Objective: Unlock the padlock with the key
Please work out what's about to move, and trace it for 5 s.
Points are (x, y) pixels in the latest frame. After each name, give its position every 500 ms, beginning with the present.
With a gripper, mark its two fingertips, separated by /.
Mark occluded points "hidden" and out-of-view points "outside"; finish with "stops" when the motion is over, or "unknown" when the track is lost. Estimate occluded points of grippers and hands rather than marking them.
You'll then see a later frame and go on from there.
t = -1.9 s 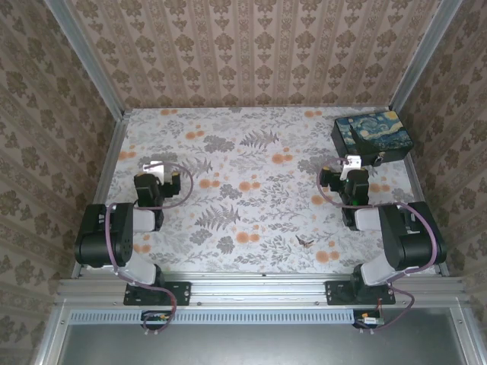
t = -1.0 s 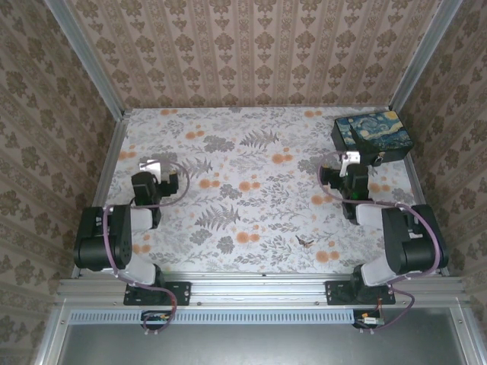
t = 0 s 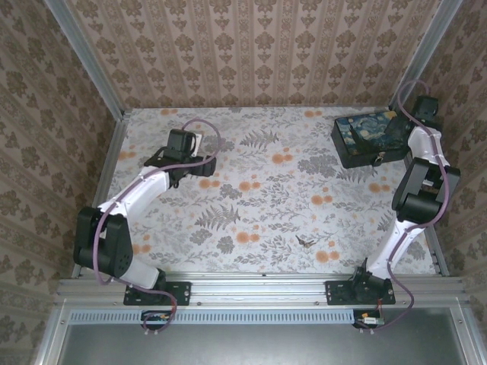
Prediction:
Starry Night tin box: (372, 139) (368, 137) (322, 148) (281, 173) (274, 174) (268, 170) (262, 167) (257, 163) stops
small metal padlock: (379, 159) (377, 157) (336, 168) (294, 195) (284, 196) (276, 192) (268, 188) (261, 185) stops
robot's left gripper: (183, 157)/(209, 162) (189, 154)/(216, 160) (198, 151)/(224, 155) (226, 176)/(248, 170) (235, 174)/(253, 163) (227, 157)/(244, 146) (215, 159)/(234, 150) (164, 144)/(189, 138) (206, 203)/(231, 204) (216, 215)/(240, 216) (216, 215)/(241, 215)
robot's right gripper: (394, 130)/(418, 142) (385, 131)/(408, 139) (341, 142)/(359, 141) (304, 170)/(321, 169) (292, 176)/(309, 177) (279, 166)/(295, 170) (277, 158)/(294, 162) (301, 191)/(314, 194) (305, 237)/(316, 240) (298, 234)/(308, 236) (297, 237)/(305, 238)

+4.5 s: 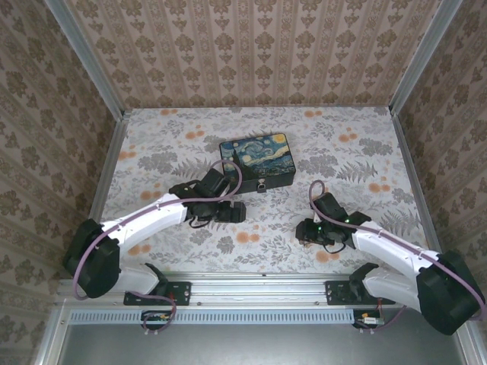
small silver keys on ring: (305, 242) hidden hidden hidden hidden hidden hidden hidden (277, 216) (271, 211) (266, 208)
robot's left gripper: (216, 215)/(240, 216) (216, 215)/(241, 215) (215, 214)/(240, 215) (213, 212)/(238, 212) (211, 211)/(237, 210) (210, 211)/(235, 210) (239, 220)/(257, 222) (255, 220)/(271, 210) (266, 213)/(275, 192) (265, 214)/(272, 188) (264, 215)/(270, 188)
robot's right gripper: (298, 234)/(308, 236) (297, 237)/(305, 238) (297, 240)/(304, 240) (299, 240)/(304, 240) (300, 240)/(302, 240) (300, 240)/(301, 240) (297, 235)/(297, 235) (285, 219)/(285, 219) (275, 208)/(276, 208) (270, 205)/(270, 205) (265, 200)/(265, 200)

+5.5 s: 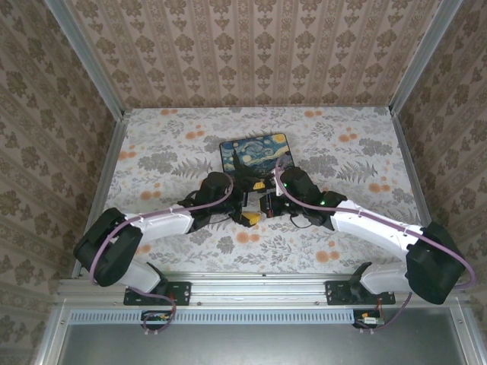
small silver keys on ring: (260, 211) (258, 210) (257, 210) (258, 210) (253, 208) (250, 207) (249, 207) (248, 205) stops
robot's left gripper: (260, 213)/(263, 187) (258, 211)/(260, 187) (256, 206)/(257, 184) (251, 213)/(253, 189) (253, 211)/(254, 186) (251, 208)/(251, 188) (251, 206)/(251, 188) (250, 201)/(250, 188) (248, 199)/(248, 191) (248, 198)/(247, 190) (245, 207)/(244, 194)
robot's right gripper: (260, 204)/(260, 204) (258, 203)/(258, 203) (257, 203)/(257, 203) (258, 202)/(258, 202) (251, 198)/(252, 198) (249, 202)/(249, 202) (249, 201)/(249, 201) (247, 199)/(248, 199) stops

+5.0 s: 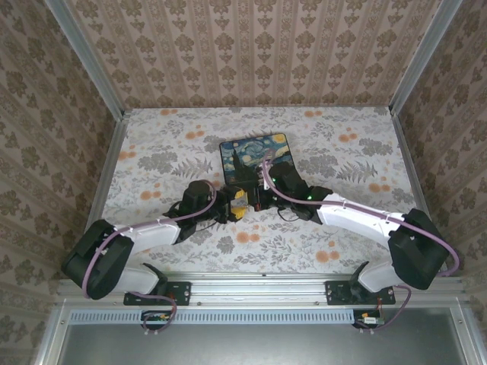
small silver keys on ring: (246, 203) (243, 202) (243, 202) (243, 202) (241, 197) (242, 183) (245, 179) (246, 179) (247, 179) (247, 180) (251, 180)
robot's left gripper: (245, 207)/(244, 194) (246, 205)/(246, 195) (246, 200)/(246, 195) (246, 198)/(246, 196) (239, 193)/(239, 192) (243, 170)/(243, 170) (247, 171)/(247, 171) (248, 169)/(248, 169) (248, 168)/(248, 167) stops
robot's right gripper: (247, 196)/(247, 196) (243, 194)/(243, 194) (243, 195)/(243, 195) (243, 195)/(243, 195) (244, 197)/(249, 196) (246, 193)/(252, 193) (245, 179)/(249, 182) (247, 180)/(250, 182) (246, 177)/(249, 179) (244, 176)/(246, 177) (245, 175)/(245, 175)

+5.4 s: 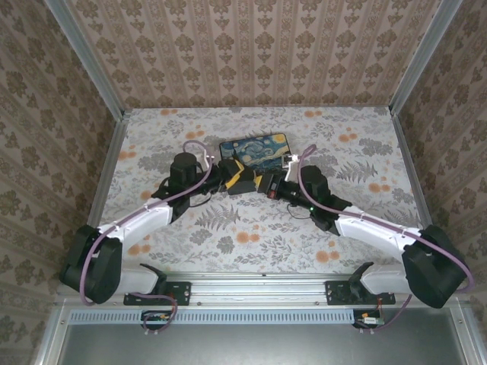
small silver keys on ring: (254, 180) (257, 185) (257, 190) (258, 192) (259, 188) (259, 182) (259, 178) stops
robot's left gripper: (239, 174)/(243, 167) (251, 182)/(254, 179) (255, 184)/(257, 183) (257, 188)/(258, 188) (257, 186)/(257, 186) (257, 173)/(257, 173) (257, 171)/(257, 171) (257, 169)/(257, 168) (256, 167)/(256, 167) (254, 166)/(255, 165) (248, 169)/(250, 164)
robot's right gripper: (257, 179)/(257, 180) (260, 191)/(260, 191) (260, 194)/(260, 194) (260, 194)/(260, 194) (260, 188)/(265, 187) (261, 178)/(266, 180) (261, 172)/(263, 173) stops

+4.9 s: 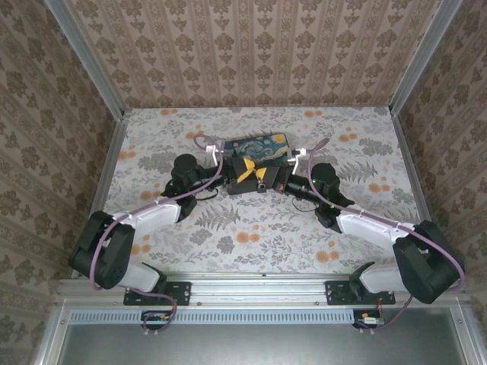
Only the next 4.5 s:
Starry Night tin box: (257, 163) (257, 163) (257, 163) (257, 163) (257, 163) (257, 162) (257, 167) (262, 181) (259, 186) (257, 182)
small metal padlock: (261, 185) (261, 185) hidden hidden hidden hidden hidden hidden (256, 188) (261, 173)
small silver keys on ring: (257, 175) (275, 177) (286, 182) (297, 188) (304, 192) (304, 194) (305, 196) (307, 192) (310, 196) (305, 198)
robot's left gripper: (252, 167)/(253, 164) (239, 183)/(246, 180) (251, 198)/(268, 200) (256, 193)/(273, 194) (256, 189)/(268, 188) (256, 189)/(264, 189) (255, 195)/(261, 195) (255, 196)/(263, 196) (254, 190)/(260, 189) (257, 174)/(267, 172)
robot's right gripper: (258, 172)/(258, 172) (279, 178)/(279, 178) (303, 191)/(303, 191) (306, 189)/(307, 189) (306, 192)/(306, 192) (306, 193)/(306, 193) (307, 195)/(307, 195) (310, 191)/(310, 191) (313, 194)/(313, 194) (307, 196)/(308, 196)

